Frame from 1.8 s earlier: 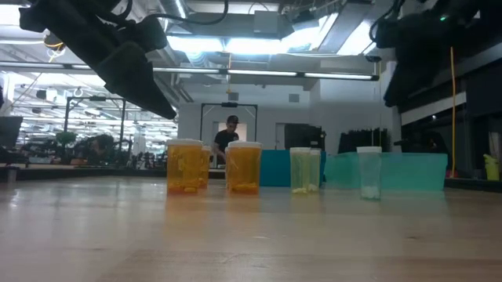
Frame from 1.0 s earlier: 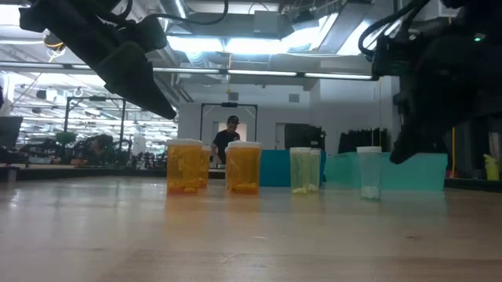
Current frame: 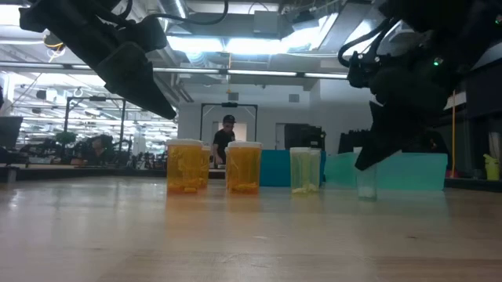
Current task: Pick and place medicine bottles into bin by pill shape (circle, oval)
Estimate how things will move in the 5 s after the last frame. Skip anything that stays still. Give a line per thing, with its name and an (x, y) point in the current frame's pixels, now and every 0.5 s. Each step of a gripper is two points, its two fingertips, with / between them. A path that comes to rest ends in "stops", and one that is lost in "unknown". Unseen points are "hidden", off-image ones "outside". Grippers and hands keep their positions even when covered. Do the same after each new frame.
clear pill bottle: (366, 173) (366, 173) (367, 169) (373, 123) (373, 97) (376, 118) (384, 153) hidden hidden hidden hidden
robot's right gripper: (357, 172)/(362, 172) (358, 171)/(361, 171) (360, 167)/(362, 167) (370, 119)/(372, 119) (372, 91)/(377, 91) (368, 124)/(374, 123) (373, 157)/(380, 157) (376, 165)/(382, 165) (376, 168)/(383, 168) (375, 169)/(385, 168) (363, 147)/(373, 146)

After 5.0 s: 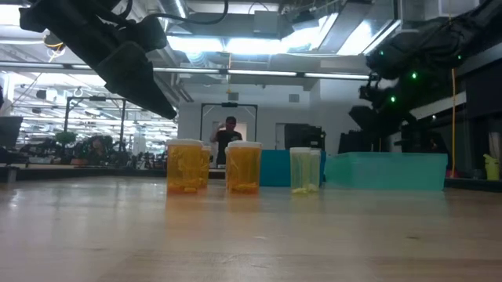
pale yellow pill bottle: (311, 170) (311, 170) (311, 170) (311, 170) (311, 170) (311, 170) (311, 170) (311, 170) (311, 170) (311, 170) (316, 155)
robot's right gripper: (363, 147)/(373, 146) (345, 129)/(350, 134) (357, 149)/(357, 152) (336, 180)/(338, 179) (331, 178)/(331, 177) (331, 178)/(331, 178) (321, 169)/(322, 170) (320, 169)/(321, 168) (308, 177)/(309, 176) (302, 171)/(305, 170) (303, 169)/(304, 169)

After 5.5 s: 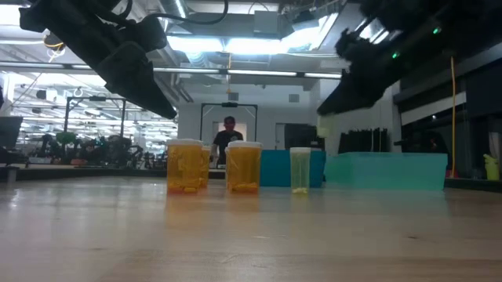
pale yellow pill bottle: (326, 117) (360, 109) (373, 152) hidden hidden hidden hidden hidden hidden hidden hidden
pale yellow pill bottle: (300, 170) (300, 170) (300, 170) (300, 170) (300, 170) (300, 170) (300, 170) (297, 170) (288, 170) (288, 166) (307, 144)
robot's right gripper: (321, 116)/(323, 118) (357, 111)/(362, 111) (362, 154)/(367, 155) (362, 168)/(368, 169) (356, 162)/(367, 163) (328, 96)/(331, 106) (344, 143)/(337, 150) (324, 175)/(318, 176) (281, 181)/(279, 177) (273, 171)/(274, 169) (296, 133)/(298, 132)

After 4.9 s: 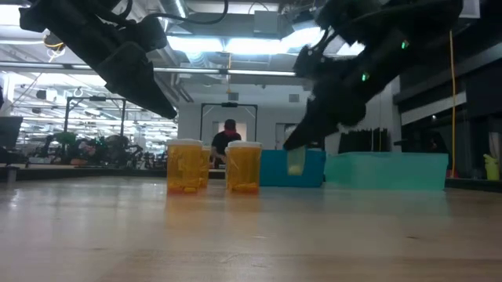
pale yellow pill bottle: (296, 152) (349, 110) (393, 147) hidden hidden hidden hidden hidden hidden hidden hidden
robot's left gripper: (172, 117)/(174, 117) (172, 118)/(174, 117) (172, 117)/(174, 117) (172, 117)/(174, 117) (172, 117)/(174, 117) (172, 117)/(174, 117) (172, 117)/(174, 117) (172, 118)/(173, 118) (173, 120)/(175, 121) (180, 152)/(183, 153) (194, 163)/(199, 165)
robot's right gripper: (285, 150)/(286, 149) (344, 112)/(348, 111) (386, 150)/(391, 149) (392, 163)/(398, 163) (388, 160)/(398, 159) (362, 115)/(371, 119) (354, 102)/(361, 109) stops

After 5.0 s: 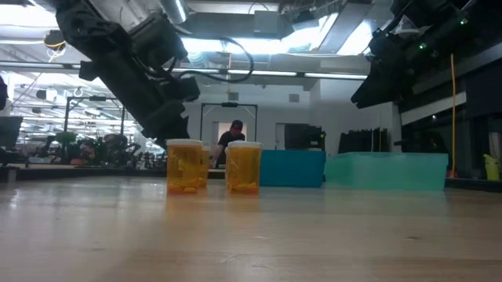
orange pill bottle: (195, 168) (207, 150) (236, 143) (263, 143) (265, 156) hidden hidden hidden hidden hidden hidden
orange pill bottle: (184, 167) (184, 167) (184, 167) (184, 167) (184, 167) (184, 167) (184, 167) (184, 167) (184, 167) (197, 146) (218, 111)
robot's left gripper: (194, 163)/(199, 165) (205, 151)/(209, 150) (251, 82)/(259, 79) (268, 137)/(277, 136) (265, 149)/(276, 149) (270, 133)/(284, 130) (212, 95)/(216, 86) (150, 123)/(140, 122) (171, 172)/(165, 175) (190, 167)/(186, 169) (186, 143)/(184, 141)
robot's right gripper: (356, 104)/(362, 110) (357, 105)/(363, 111) (357, 106)/(363, 111) (357, 106)/(363, 111) (358, 107)/(363, 111) (358, 107)/(363, 111) (363, 113)/(370, 118) stops

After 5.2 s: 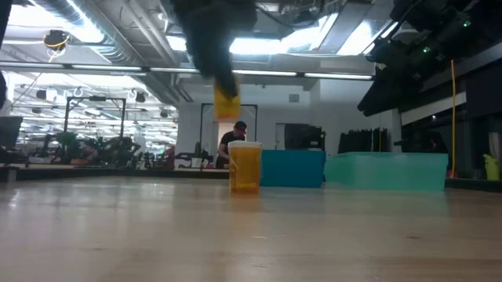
orange pill bottle: (227, 97) (253, 119) (257, 151) hidden hidden hidden hidden hidden hidden hidden hidden
robot's left gripper: (229, 100)/(231, 98) (256, 119)/(263, 117) (262, 156)/(269, 155) (257, 155)/(269, 155) (265, 118)/(275, 113) (234, 83)/(235, 77) (191, 129)/(185, 128) (212, 138)/(211, 135) (236, 159)/(238, 161) (250, 158)/(254, 159) (256, 158)/(259, 159)

